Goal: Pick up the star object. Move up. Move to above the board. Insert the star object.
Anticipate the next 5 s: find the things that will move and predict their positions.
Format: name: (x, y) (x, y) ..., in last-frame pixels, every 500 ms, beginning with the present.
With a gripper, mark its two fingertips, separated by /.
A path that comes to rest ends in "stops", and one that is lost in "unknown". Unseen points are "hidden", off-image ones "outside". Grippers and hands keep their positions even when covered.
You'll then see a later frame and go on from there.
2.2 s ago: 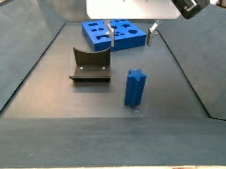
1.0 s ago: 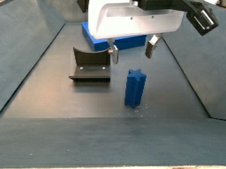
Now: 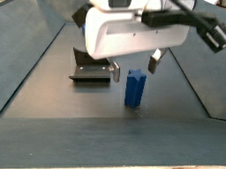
blue star-shaped peg: (135, 89) (135, 89) (135, 89) (137, 88) (138, 84) (140, 80) (139, 75) (136, 62) (137, 35) (133, 13) hidden
gripper: (119, 81)/(149, 74) (119, 92)/(147, 84) (121, 94)/(149, 86) (130, 91)/(142, 88) (132, 86)/(144, 83) (132, 84)/(144, 81) (129, 78)/(143, 76) (126, 64)/(143, 61) (125, 39)/(146, 38) (123, 4)/(141, 3) outside

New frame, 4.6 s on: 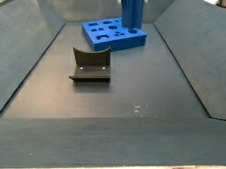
blue star-shaped peg: (132, 9) hidden hidden hidden hidden hidden (119, 0) (119, 0) (121, 2) (124, 5) (125, 10)
gripper: outside outside outside outside outside outside outside outside outside (122, 5)/(130, 6) (120, 8)/(128, 10)

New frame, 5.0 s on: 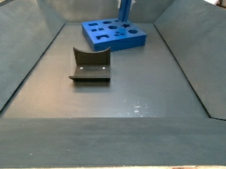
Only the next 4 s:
blue star-shaped peg: (125, 10) (126, 12) (127, 14) (128, 14) (129, 14) (128, 17) (126, 20) (124, 22) (123, 24)
gripper: (120, 8)/(128, 10) (121, 14)/(129, 15) (122, 13)/(130, 14) (124, 13)/(132, 14) (124, 13)/(132, 14) (123, 17)/(131, 18) (123, 19)/(130, 19) (119, 21)/(127, 22) (120, 25)/(128, 26)

